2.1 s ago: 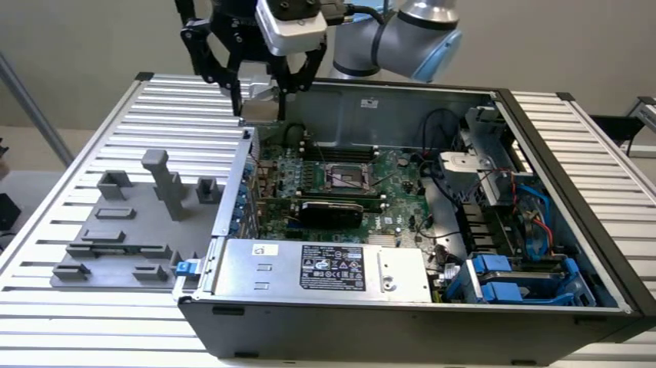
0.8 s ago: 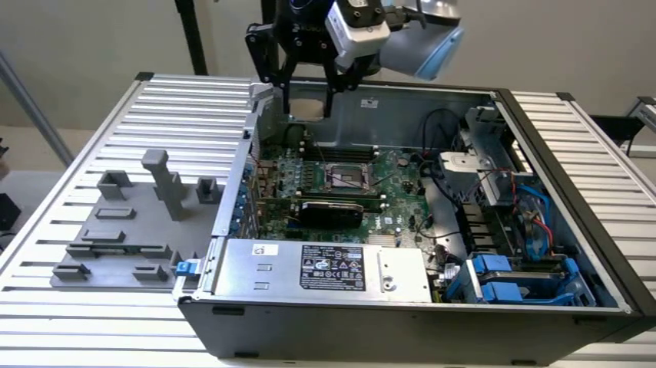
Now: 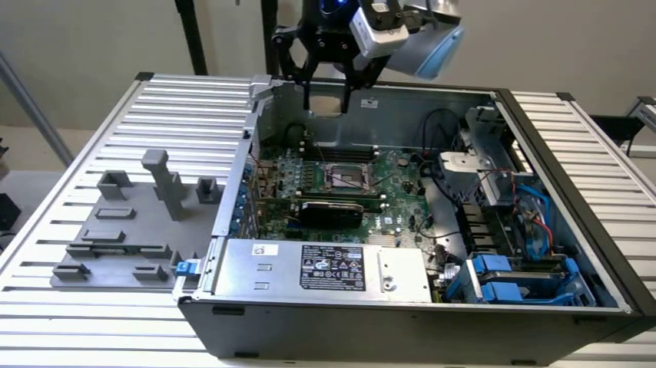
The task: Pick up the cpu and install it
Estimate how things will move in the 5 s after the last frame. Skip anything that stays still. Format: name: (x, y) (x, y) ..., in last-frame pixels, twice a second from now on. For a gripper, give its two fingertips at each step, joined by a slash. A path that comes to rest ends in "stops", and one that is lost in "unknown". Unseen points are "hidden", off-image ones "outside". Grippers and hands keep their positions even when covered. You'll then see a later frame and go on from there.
silver square CPU chip: (325, 106) (334, 105) (342, 104) (348, 105) (353, 107) (359, 109) stops
gripper: (342, 109)/(309, 107) (351, 107)/(319, 105) (358, 105)/(328, 103) (365, 106)/(335, 104) (371, 109)/(342, 107) stops

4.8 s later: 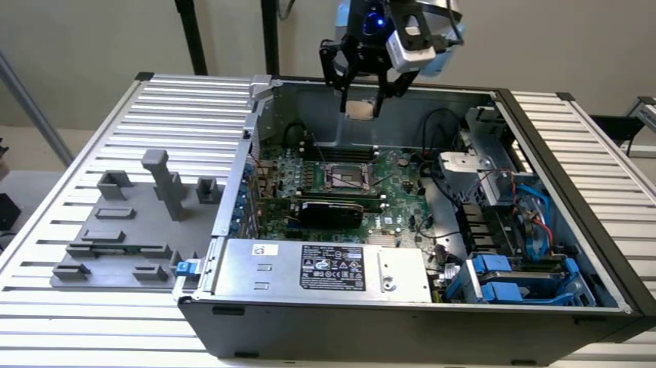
gripper: (374, 113)/(345, 109) (374, 114)/(345, 109) (374, 115)/(346, 108) (374, 116)/(347, 108) (374, 118)/(348, 108) (374, 120)/(349, 109) (374, 122)/(350, 110) (373, 124)/(351, 111) (373, 126)/(352, 112) stops

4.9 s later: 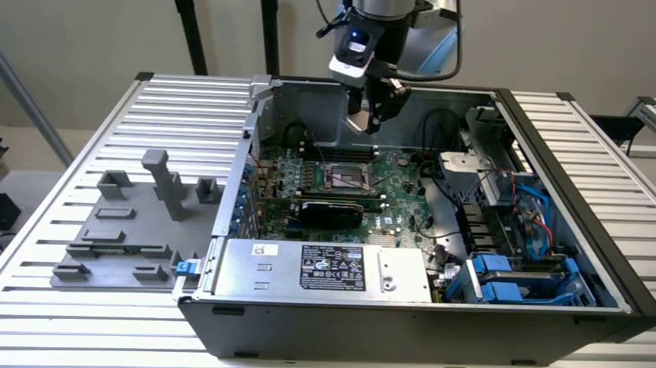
silver square CPU chip: (360, 122) (360, 123) (361, 125) (361, 127) (362, 128) (361, 130) (359, 132) (357, 135) (355, 140) (353, 144) (351, 149)
gripper: (371, 130)/(355, 114) (371, 133)/(356, 116) (370, 135)/(357, 118) (369, 137)/(359, 120) (368, 139)/(360, 121) (366, 141)/(360, 123) (359, 142)/(354, 124) (356, 145)/(353, 127) (355, 150)/(354, 132) (352, 154)/(353, 136) (351, 158)/(351, 140)

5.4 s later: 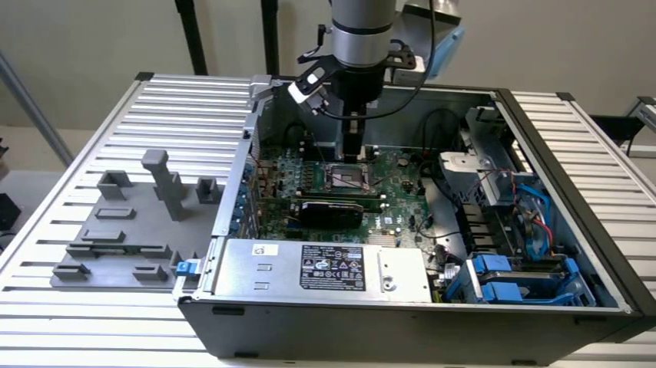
silver square CPU chip: (350, 152) (349, 156) (348, 159) (348, 161) (348, 164) (348, 167) (348, 170) stops
gripper: (350, 161)/(351, 143) (350, 165)/(350, 147) (349, 169)/(350, 151) (349, 171)/(350, 153) (349, 174)/(349, 156) (350, 177)/(350, 159) (350, 179)/(350, 161) (349, 182)/(349, 165) stops

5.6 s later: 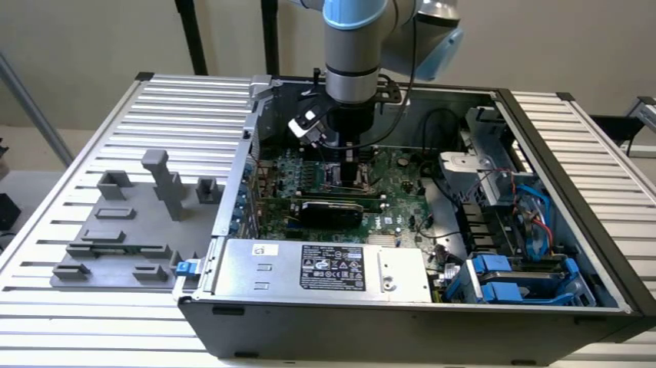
gripper: (347, 186)/(347, 169) (347, 186)/(347, 169) (347, 187)/(347, 170) (347, 188)/(347, 170) (347, 188)/(347, 169) (348, 183)/(348, 163) (349, 176)/(349, 156) (349, 172)/(349, 155) (349, 168)/(349, 160) stops

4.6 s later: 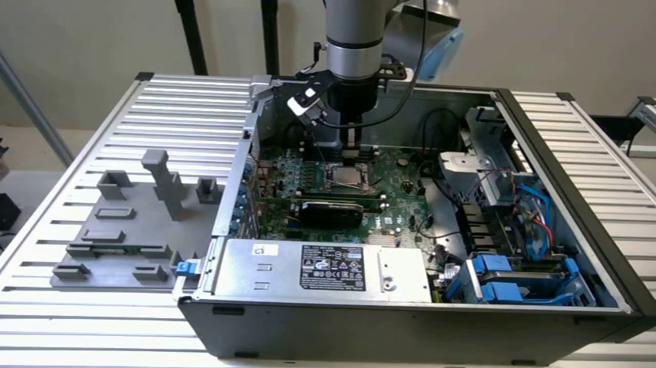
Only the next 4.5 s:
gripper: (349, 164)/(349, 163) (349, 164)/(349, 163) (349, 164)/(349, 163) (351, 163)/(351, 162) (359, 157)/(359, 157) (369, 151)/(369, 150) (381, 150)/(381, 149) (395, 151)/(394, 150) (404, 153)/(404, 153) (406, 157)/(406, 157)

